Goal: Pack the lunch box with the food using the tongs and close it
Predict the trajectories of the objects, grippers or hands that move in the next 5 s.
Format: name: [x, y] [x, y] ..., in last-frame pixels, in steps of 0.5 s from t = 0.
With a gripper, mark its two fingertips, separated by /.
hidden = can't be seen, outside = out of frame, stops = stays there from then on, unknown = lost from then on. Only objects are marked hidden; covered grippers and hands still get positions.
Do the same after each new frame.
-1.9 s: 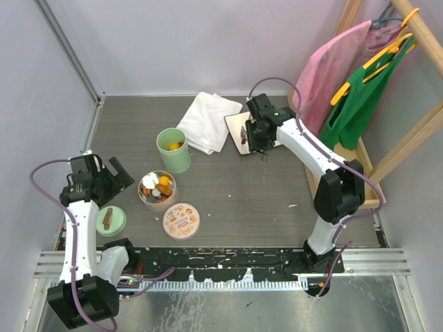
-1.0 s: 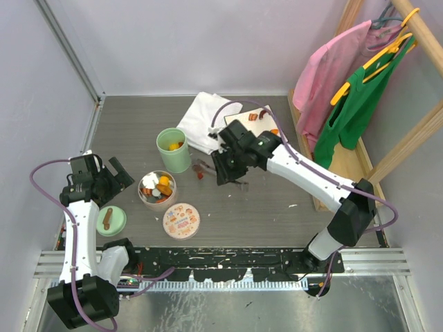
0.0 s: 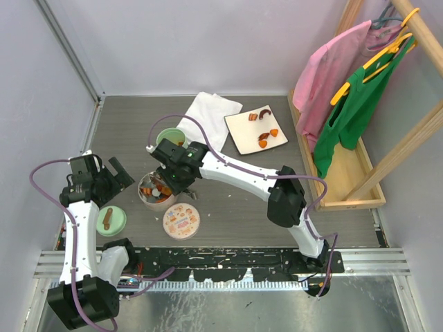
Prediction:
metal tongs: [173, 186] [171, 185] [191, 176] [223, 166] [253, 157] [268, 155] [270, 155] [268, 152] [266, 151] [265, 151] [260, 150]
orange food piece: [263, 144] [263, 144] [263, 144] hidden hidden hidden hidden hidden hidden hidden [244, 142]
robot's right gripper: [175, 194]/[181, 189] [171, 193]/[180, 187] [188, 181]/[198, 175] [220, 175]/[230, 171] [251, 161]/[262, 159] [265, 163]/[276, 161] [267, 163]/[278, 161] [264, 162]/[274, 160] [262, 159]/[271, 157] [261, 159]/[269, 157] [257, 159]/[264, 158]

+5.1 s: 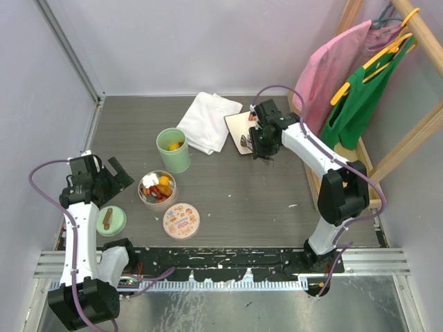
metal tongs: [258, 150] [252, 154] [232, 171] [206, 185] [191, 189] [185, 188] [185, 185] [186, 185] [188, 183] [193, 181] [213, 173]
orange food piece: [244, 142] [238, 143] [214, 161] [184, 177] [167, 181] [165, 182] [167, 181] [168, 183] stops
robot's right gripper: [255, 158]/[262, 157] [250, 160]/[257, 160] [226, 178]/[233, 176] [203, 195]/[209, 192] [191, 198]/[198, 194] [188, 197]/[195, 193] [187, 194]/[194, 190] [188, 194]/[195, 189] [187, 194]/[196, 188] [191, 188]/[200, 182] [211, 182]/[221, 177]

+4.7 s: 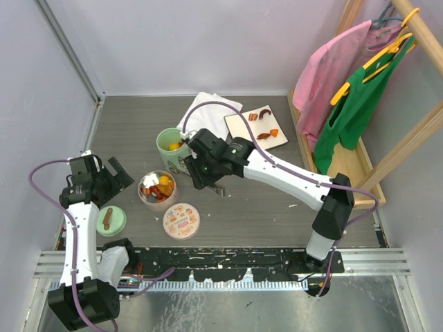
metal tongs: [197, 179] [225, 168] [252, 158] [263, 152] [267, 146] [267, 142] [268, 141] [269, 142] [268, 141] [267, 142] [265, 144]
robot's right gripper: [196, 186]/[205, 180] [226, 172]/[237, 169] [249, 163]/[260, 161] [261, 158]/[271, 157] [266, 150]/[277, 149] [264, 149]/[275, 148] [266, 151]/[277, 149] [268, 152]/[279, 150] [266, 152]/[276, 151] [266, 150]/[274, 149] [263, 151]/[270, 150]

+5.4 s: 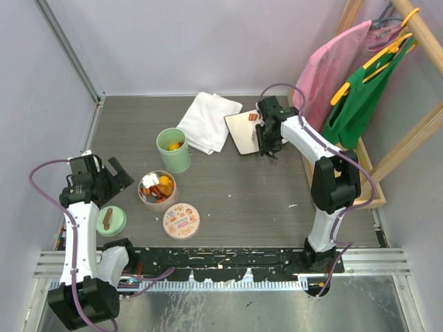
metal tongs: [264, 147] [264, 146] [264, 145] [263, 144] [264, 142] [261, 148] [263, 163] [260, 176] [248, 173] [220, 180] [193, 187]
reddish-brown chicken wing: [257, 136] [257, 136] [256, 136] [254, 133] [251, 138] [251, 168] [251, 169] [249, 169] [233, 165] [200, 173] [174, 181]
robot's right gripper: [263, 155]/[270, 154] [262, 154]/[271, 153] [262, 153]/[270, 152] [262, 149]/[269, 148] [261, 148]/[268, 148] [257, 155]/[263, 155] [262, 169]/[272, 169] [258, 184]/[269, 182] [257, 184]/[263, 182] [221, 187]/[226, 184] [189, 195]/[194, 192]

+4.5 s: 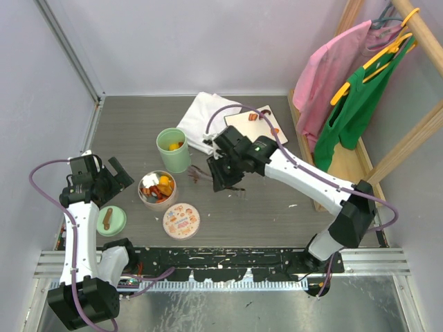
metal tongs: [216, 182] [190, 187] [186, 184] [217, 164] [255, 146] [271, 133] [268, 122] [265, 120] [264, 120] [264, 122] [254, 133]
reddish-brown chicken wing: [195, 175] [172, 182] [165, 187] stops
dark curved octopus tentacle: [264, 113] [264, 113] [264, 113] [264, 113] hidden [264, 113] hidden hidden hidden hidden [244, 121]
robot's right gripper: [216, 189]/[221, 186] [187, 196]/[192, 192] [186, 196]/[195, 189] [213, 169]/[223, 165] [255, 156]/[266, 154] [272, 144]/[283, 143] [263, 124]/[273, 123] [262, 127]/[270, 127] [261, 129]/[269, 128] [265, 132]/[270, 132] [247, 140]/[252, 139]

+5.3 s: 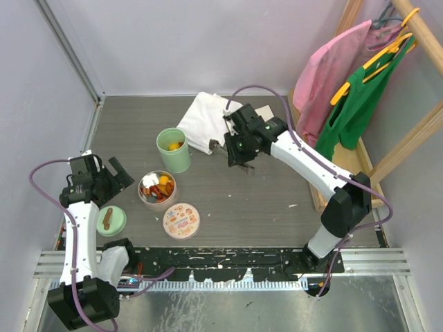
metal tongs: [231, 156] [200, 186] [174, 195] [179, 189] [212, 163] [258, 136] [261, 128] [262, 123] [260, 123] [259, 127] [260, 130]
dark curved octopus tentacle: [213, 146] [177, 179] [150, 192] [151, 194] stops
robot's right gripper: [230, 165]/[235, 163] [197, 194]/[202, 191] [176, 204]/[181, 201] [174, 202]/[182, 196] [213, 168]/[223, 164] [255, 145]/[265, 143] [259, 135]/[270, 133] [260, 132]/[271, 130] [256, 131]/[267, 130] [255, 133]/[264, 132] [256, 135]/[264, 134]

